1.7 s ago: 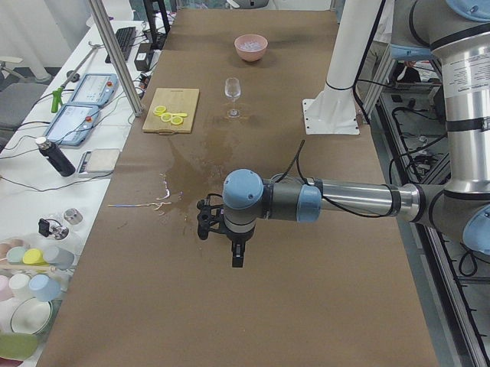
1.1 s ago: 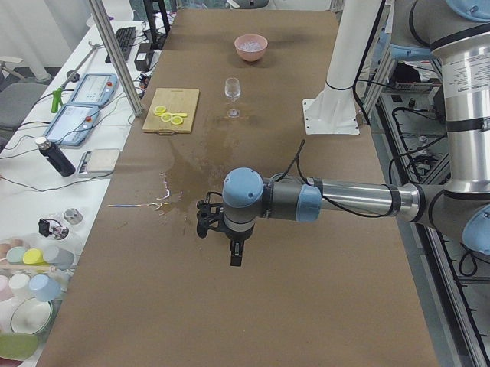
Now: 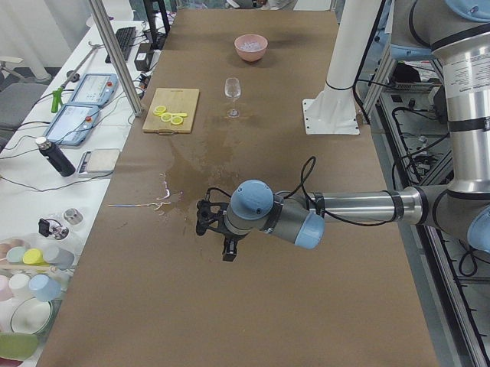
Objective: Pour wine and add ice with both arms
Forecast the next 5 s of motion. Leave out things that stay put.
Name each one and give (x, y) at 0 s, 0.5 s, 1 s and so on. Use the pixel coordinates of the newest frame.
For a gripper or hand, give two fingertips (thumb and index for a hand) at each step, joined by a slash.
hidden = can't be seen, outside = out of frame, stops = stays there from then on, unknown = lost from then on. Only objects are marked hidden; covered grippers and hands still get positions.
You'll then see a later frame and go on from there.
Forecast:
hand on the left: outside outside outside outside outside outside outside (46, 38)/(46, 44) (43, 47)/(42, 52) (41, 54)/(38, 59) outside
robot's left gripper: (225, 252)/(229, 224) (226, 237)/(231, 209) (221, 227)/(226, 201) (223, 222)/(225, 197) (222, 223)/(223, 199) (221, 223)/(222, 201) (219, 222)/(220, 201) (213, 224)/(215, 204) (208, 225)/(210, 206) (205, 224)/(207, 206) (200, 222)/(202, 204)

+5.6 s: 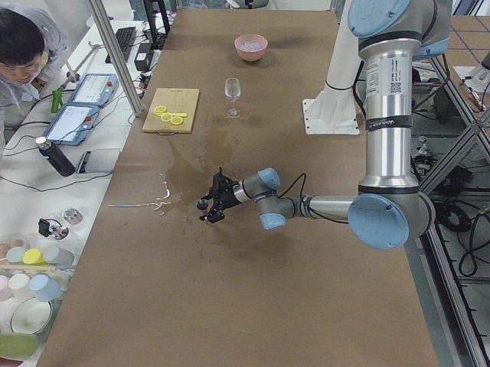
steel jigger: (204, 211) (204, 211) (204, 211) (204, 211) (203, 209) (205, 183) (204, 154) (202, 124) (201, 101) (205, 93) (212, 91)
hand on the left: outside outside outside (36, 38)/(34, 44) outside outside outside outside (12, 89)/(13, 95) (28, 97)/(29, 102) (26, 99)/(28, 105)
hand on the right: outside outside outside (35, 43)/(38, 51) outside (33, 89)/(38, 95) (28, 85)/(33, 91) (21, 78)/(26, 84) (25, 70)/(30, 75) (54, 60)/(60, 61) outside
robot's left gripper: (200, 219)/(202, 201) (201, 221)/(202, 204) (200, 221)/(201, 206) (200, 221)/(201, 208) (200, 215)/(200, 211) (203, 193)/(204, 189) (204, 154)/(205, 150) (199, 124)/(201, 120) (199, 108)/(201, 105) (200, 98)/(203, 95) (209, 95)/(212, 94)

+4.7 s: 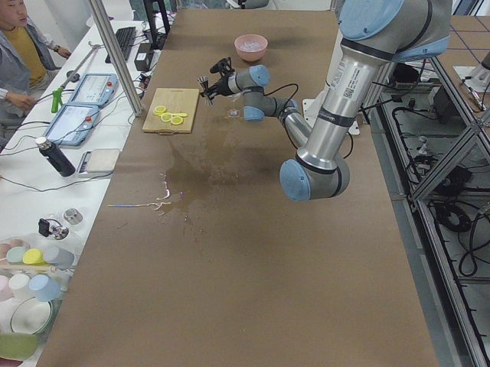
steel jigger: (206, 90) (215, 91) (217, 91) (219, 91) (221, 89) stops
hand on the left: (34, 99)/(35, 105) (21, 99)/(23, 105) (22, 100)/(25, 105) (25, 100)/(29, 105) (24, 98)/(28, 104) (23, 97)/(26, 102) (33, 54)/(33, 55) (39, 15)/(37, 11) (19, 18)/(15, 14) (12, 23)/(7, 18) (22, 29)/(14, 23)
hand on the right: (66, 56)/(72, 56) outside outside outside outside outside outside (68, 40)/(73, 41) (38, 16)/(37, 17) (27, 11)/(22, 12) (36, 26)/(31, 27)
robot's left gripper: (201, 96)/(204, 93) (211, 95)/(214, 94) (212, 94)/(215, 94) (214, 93)/(217, 93) (219, 91)/(222, 91) (219, 90)/(222, 91) stops

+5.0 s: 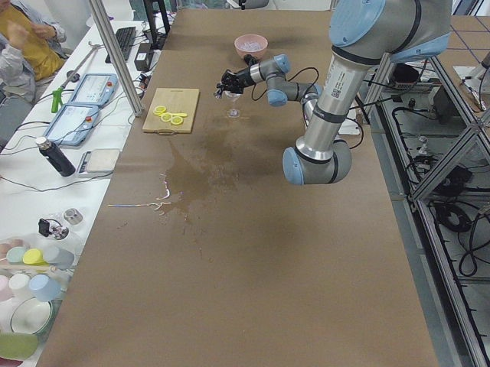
steel jigger: (222, 86) (222, 85) (222, 84) (223, 83) (216, 95) (205, 116) (194, 137) (179, 166) (163, 197) (156, 214) (158, 214)
hand on the left: (21, 28)/(13, 22) (43, 47)/(40, 46) (64, 66)/(67, 69) (70, 71)/(74, 75) stops
hand on the right: (36, 26)/(31, 27) outside outside outside outside outside (59, 54)/(60, 62) (79, 44)/(82, 49) (105, 30)/(112, 30) (120, 23)/(128, 21) (121, 24)/(129, 22)
robot's left gripper: (217, 87)/(219, 90) (217, 85)/(220, 88) (217, 83)/(219, 87) (217, 82)/(219, 86) (217, 80)/(219, 84) (208, 97)/(210, 99) (192, 134)/(194, 132) (175, 183)/(177, 180) (156, 213)/(158, 209) (147, 219)/(148, 214) (150, 215)/(150, 211)
robot's right gripper: (242, 10)/(240, 6) (242, 10)/(239, 6) (242, 10)/(239, 6) (242, 10)/(239, 6) (242, 10)/(239, 6) (241, 9)/(238, 6) (239, 8)/(236, 5) (236, 6)/(232, 2) stops

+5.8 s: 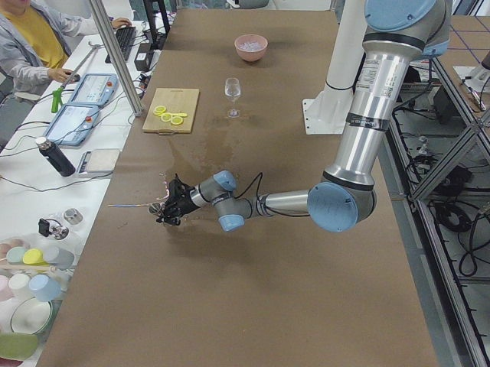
robot's left gripper: (158, 221)/(158, 217) (159, 222)/(159, 217) (163, 225)/(164, 210) (176, 226)/(179, 206) (183, 228)/(186, 207) (185, 219)/(189, 197) (193, 212)/(198, 189) (206, 233)/(211, 209) (214, 244)/(220, 219) (218, 243)/(223, 218) (218, 243)/(223, 218)
robot's right gripper: (236, 4)/outside (236, 4)/outside (236, 4)/outside (236, 4)/outside (236, 5)/(232, 0) (235, 5)/(232, 0) (235, 6)/(233, 1) (235, 7)/(232, 2) (235, 12)/(234, 7) (241, 23)/(239, 18) (248, 34)/(244, 28)

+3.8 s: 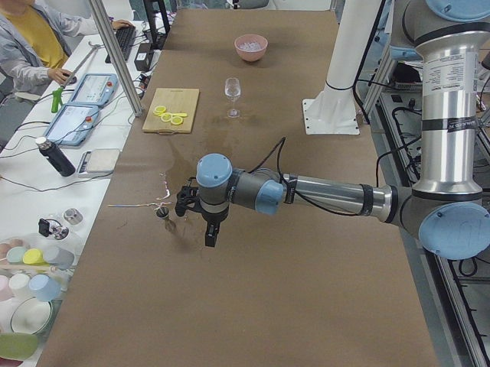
robot's right gripper: (235, 10)/(233, 5) (239, 19)/(238, 14) (246, 31)/(242, 25) (252, 39)/(247, 33) (254, 43)/(248, 37) (255, 46)/(249, 40) (255, 47)/(250, 42) (255, 48)/(250, 43) (254, 48)/(251, 44) (252, 46)/(249, 44) (247, 36)/(245, 34)

